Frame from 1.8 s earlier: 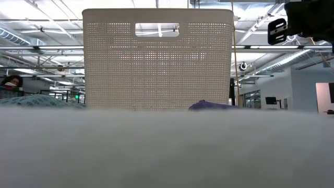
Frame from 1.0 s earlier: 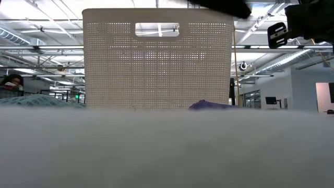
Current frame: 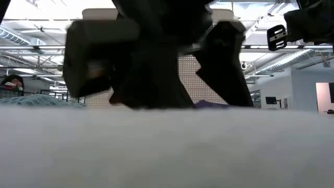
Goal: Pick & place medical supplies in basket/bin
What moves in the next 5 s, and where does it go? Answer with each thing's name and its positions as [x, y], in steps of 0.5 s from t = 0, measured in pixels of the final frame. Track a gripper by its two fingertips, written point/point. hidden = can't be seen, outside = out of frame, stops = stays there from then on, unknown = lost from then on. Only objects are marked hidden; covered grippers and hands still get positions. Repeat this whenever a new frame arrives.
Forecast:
purple sock: [218, 107] [240, 80] [253, 64] hidden hidden hidden hidden [186, 61] [182, 74] [175, 92] [174, 101]
robot's left gripper: [256, 113]/[217, 156] [250, 126]/[234, 143] outside outside outside outside [151, 5]/[152, 2] [188, 45]/[189, 42] [191, 82]/[192, 80] [176, 96]/[178, 94] [170, 106]/[172, 105]

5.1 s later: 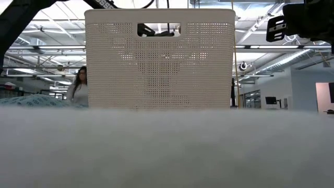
beige perforated plastic basket: [160, 61] [160, 61] [160, 61] [160, 61] [160, 61] [162, 61] [166, 61] [170, 61] [180, 60] [183, 59] [186, 58]
robot's left gripper: [171, 106]/[173, 104] [172, 85]/[176, 80] [153, 27]/[154, 23] [127, 33]/[127, 33] [114, 56]/[114, 56] [110, 54]/[110, 54] [88, 73]/[88, 73] [108, 79]/[108, 79] [120, 86]/[120, 86] [131, 83]/[131, 83] [130, 85]/[130, 85]
robot's right gripper: [287, 10]/[287, 10] [287, 10]/[287, 10] [287, 11]/[287, 11] [277, 19]/[277, 19] [250, 49]/[250, 49] [246, 58]/[246, 58] [246, 58]/[246, 58] [245, 58]/[245, 58] [242, 61]/[242, 61] [243, 57]/[243, 57] [239, 56]/[239, 56]

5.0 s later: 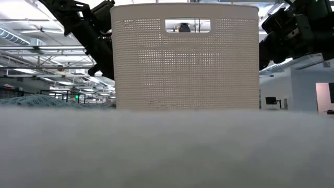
robot's left gripper: [130, 85]/[130, 85] [116, 81]/[116, 81] [109, 68]/[109, 68] [114, 6]/[114, 6] [109, 19]/[109, 19] [86, 12]/[86, 12] [81, 11]/[81, 11] [76, 34]/[76, 34] [73, 43]/[73, 43] stops
robot's right gripper: [239, 56]/[239, 56] [239, 60]/[239, 60] [244, 65]/[244, 65] [265, 39]/[265, 39] [269, 28]/[269, 28] [270, 28]/[270, 28] [276, 17]/[276, 17] [273, 25]/[273, 25] [268, 41]/[268, 41] [268, 45]/[268, 45] [268, 39]/[268, 39]

